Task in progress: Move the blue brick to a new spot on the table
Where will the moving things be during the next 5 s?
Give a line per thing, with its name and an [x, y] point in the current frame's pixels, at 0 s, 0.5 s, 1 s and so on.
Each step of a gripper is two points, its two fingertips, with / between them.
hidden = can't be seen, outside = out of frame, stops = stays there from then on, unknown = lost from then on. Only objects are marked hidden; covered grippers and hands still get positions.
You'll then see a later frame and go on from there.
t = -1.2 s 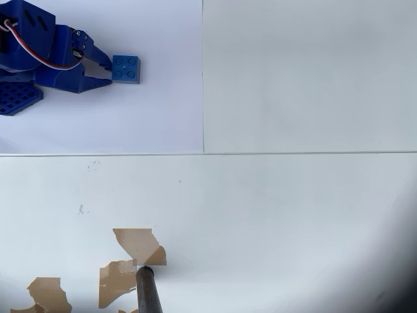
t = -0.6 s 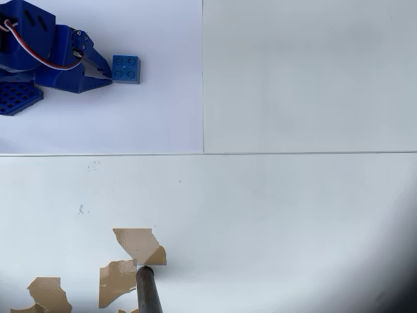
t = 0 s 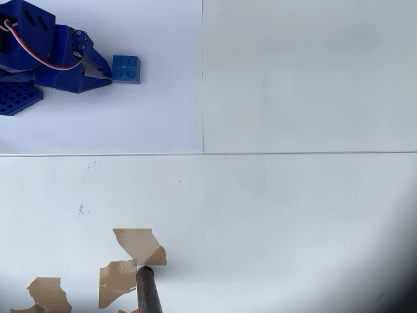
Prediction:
blue brick: [126, 69] [126, 69] [126, 69] [126, 69] [127, 80] [129, 100] [131, 120] [96, 190] [60, 220] [59, 228] [59, 228]
gripper: [112, 81]/[112, 81] [112, 81]/[112, 81] [108, 81]/[109, 80] [106, 76]/[110, 55] [125, 90]/[130, 61] [134, 86]/[137, 69] [132, 126]/[141, 112] [85, 202]/[101, 197] [53, 229]/[70, 227] [49, 231]/[75, 227] [77, 187]/[95, 175]

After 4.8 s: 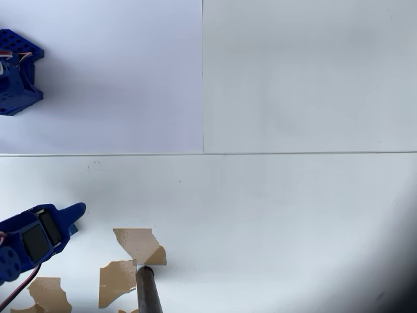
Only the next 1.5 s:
gripper: [52, 219]/[78, 210] [110, 116]/[113, 110] [118, 72]/[118, 72] [104, 74]/[104, 74]

